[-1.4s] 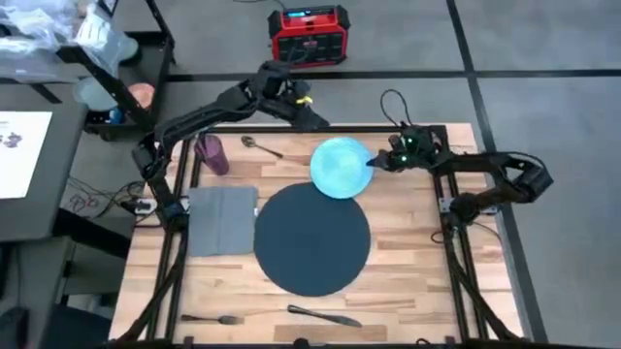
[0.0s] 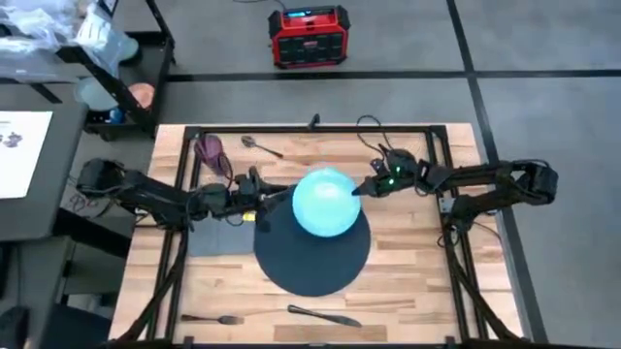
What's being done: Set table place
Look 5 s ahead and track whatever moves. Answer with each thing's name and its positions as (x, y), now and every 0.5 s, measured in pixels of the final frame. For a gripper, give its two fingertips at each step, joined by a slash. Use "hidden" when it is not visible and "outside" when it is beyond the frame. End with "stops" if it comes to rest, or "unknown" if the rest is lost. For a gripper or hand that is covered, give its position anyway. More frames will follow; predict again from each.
light blue plate: (326, 203) (320, 214) (315, 225) (311, 235) (311, 235) (311, 235) (313, 234) (318, 233) (323, 232) (329, 230) (335, 228)
dark round placemat: (312, 238) (313, 239) (313, 239) (314, 239) (314, 239) (314, 239) (315, 239) (321, 238) (326, 237) (332, 235) (338, 233)
left gripper: (290, 187)/(286, 196) (284, 195)/(281, 203) (277, 203)/(277, 211) (272, 209)/(273, 217) stops
right gripper: (352, 193)/(354, 195) (346, 203)/(348, 205) (340, 214)/(342, 216) (335, 222)/(337, 224) (337, 221)/(341, 224) (346, 214)/(350, 221) (352, 212)/(357, 220) (358, 214)/(362, 222) (364, 217)/(368, 224) (358, 212)/(363, 219) (350, 207)/(356, 211)

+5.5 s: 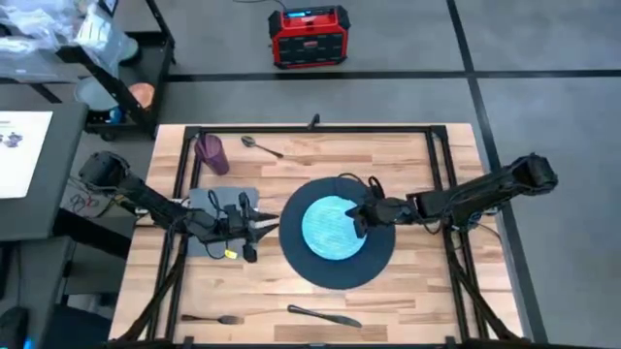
gray cloth napkin: (222, 221) (222, 221) (222, 221) (222, 221) (222, 221) (222, 221) (222, 221) (222, 221) (222, 221) (227, 219) (241, 210)
left gripper: (279, 216)/(279, 224) (256, 216)/(256, 222) (244, 211)/(246, 216) (239, 212)/(241, 217) (237, 217)/(240, 221) (236, 219)/(239, 223) (236, 221)/(239, 225) (233, 220)/(235, 224) (230, 218)/(232, 223) (233, 215)/(235, 220) (250, 206)/(252, 210)
right gripper: (344, 212)/(349, 216) (343, 210)/(347, 214) (319, 213)/(324, 216) (289, 202)/(294, 205) (265, 204)/(271, 208) (260, 208)/(267, 212) (260, 211)/(267, 215) (271, 195)/(278, 199) (282, 178)/(289, 183) (292, 168)/(299, 173) (300, 173)/(307, 177)

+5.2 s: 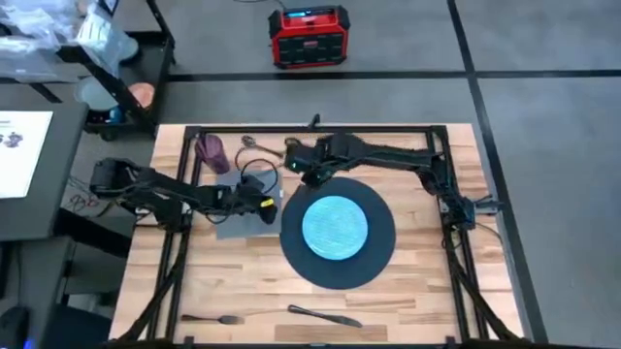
left gripper: (258, 199)/(260, 204) (261, 205)/(262, 207) (253, 210)/(253, 213) (250, 219)/(250, 222) (246, 235)/(246, 238) (242, 245)/(242, 248) (240, 249)/(239, 252) (240, 249)/(239, 252) (242, 244)/(241, 247) (244, 237)/(243, 239) (244, 233)/(244, 236)
right gripper: (304, 177)/(310, 181) (301, 199)/(308, 203) (299, 200)/(305, 205) (277, 216)/(282, 221) (262, 227)/(270, 231) (260, 229)/(270, 233) (264, 228)/(274, 232) (267, 226)/(277, 230) (268, 221)/(278, 225) (274, 206)/(283, 210) (279, 167)/(289, 174)

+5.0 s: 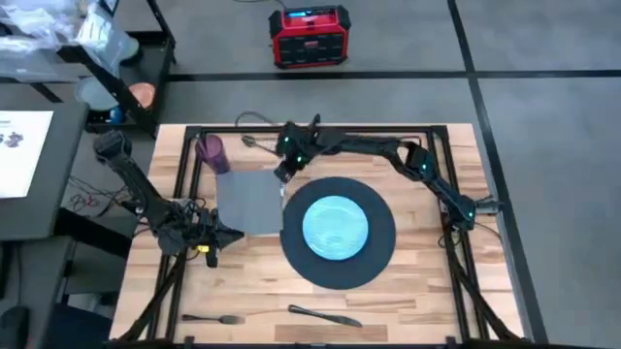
right gripper: (279, 167)/(289, 174) (278, 163)/(288, 172) (278, 166)/(288, 176) (273, 172)/(281, 184) (272, 175)/(279, 187) (272, 175)/(279, 187) (272, 177)/(279, 188) (271, 183)/(276, 194) (271, 191)/(275, 195) (273, 185)/(276, 189) (267, 185)/(270, 188)

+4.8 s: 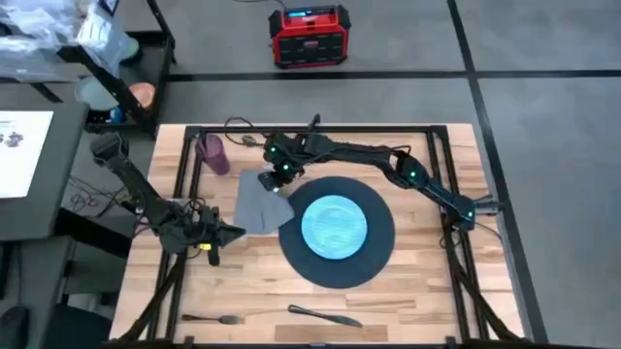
left gripper: (245, 229)/(244, 233) (245, 229)/(244, 233) (247, 223)/(246, 227) (247, 219)/(246, 222) (246, 219)/(245, 222) (246, 221)/(245, 224) (245, 223)/(244, 226) (247, 207)/(247, 211) (237, 197)/(238, 201) (236, 198)/(237, 203) (249, 204)/(247, 212)
right gripper: (270, 185)/(273, 188) (264, 185)/(267, 188) (261, 184)/(268, 189) (263, 184)/(272, 191) (274, 183)/(283, 190) (297, 193)/(304, 200) (330, 214)/(336, 219) (338, 218)/(343, 222) stops

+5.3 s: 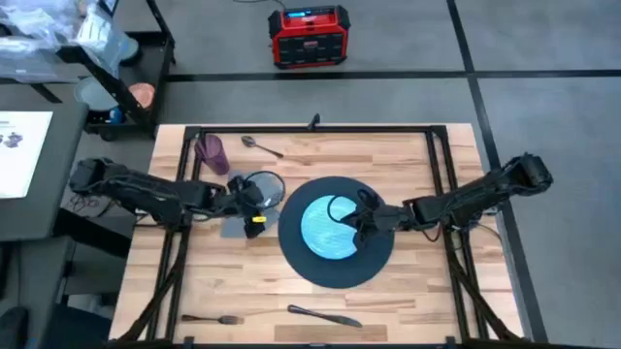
left gripper: (255, 198)/(253, 207) (256, 198)/(253, 209) (258, 198)/(253, 210) (258, 198)/(253, 209) (255, 198)/(253, 204) (250, 196)/(249, 200) (243, 195)/(242, 199) (243, 193)/(243, 197) (244, 191)/(244, 195) (246, 196)/(245, 200) (247, 194)/(244, 204)

